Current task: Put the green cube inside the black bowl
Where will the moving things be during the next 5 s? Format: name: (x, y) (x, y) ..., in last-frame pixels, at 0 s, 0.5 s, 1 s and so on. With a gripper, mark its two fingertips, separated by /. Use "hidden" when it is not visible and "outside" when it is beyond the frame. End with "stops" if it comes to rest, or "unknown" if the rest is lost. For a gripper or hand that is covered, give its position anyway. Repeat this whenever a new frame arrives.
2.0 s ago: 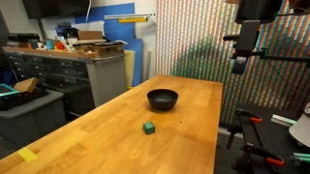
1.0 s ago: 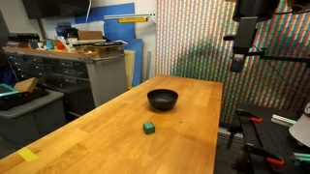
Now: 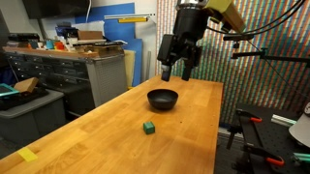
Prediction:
green cube: (149, 128) (149, 128) (149, 128) (149, 128) (149, 128) (149, 128) (149, 128) (149, 128) (149, 128) (151, 127) (153, 121)
gripper: (184, 80)/(166, 81) (168, 93)/(147, 97) (158, 100)/(137, 105) (153, 108)/(130, 112) (155, 109)/(134, 113) (155, 116)/(133, 119) (156, 116)/(134, 120) (160, 118)/(140, 122) (164, 122)/(145, 127) (161, 125)/(148, 131) (157, 127)/(149, 130)

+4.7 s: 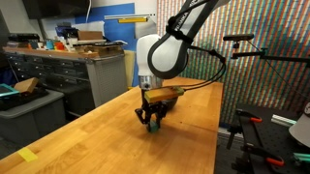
green cube: (153, 127) (153, 117) (153, 107) (157, 97) (163, 89) (163, 91) (162, 95) (160, 102) stops
gripper: (158, 127)/(149, 130) (156, 124)/(147, 126) (155, 110)/(147, 110) (161, 99)/(153, 99) (167, 91)/(159, 91) (167, 91)/(160, 91) (166, 98)/(159, 98) (165, 104)/(155, 104) (166, 102)/(150, 102) (167, 97)/(151, 97) (175, 89)/(157, 89)

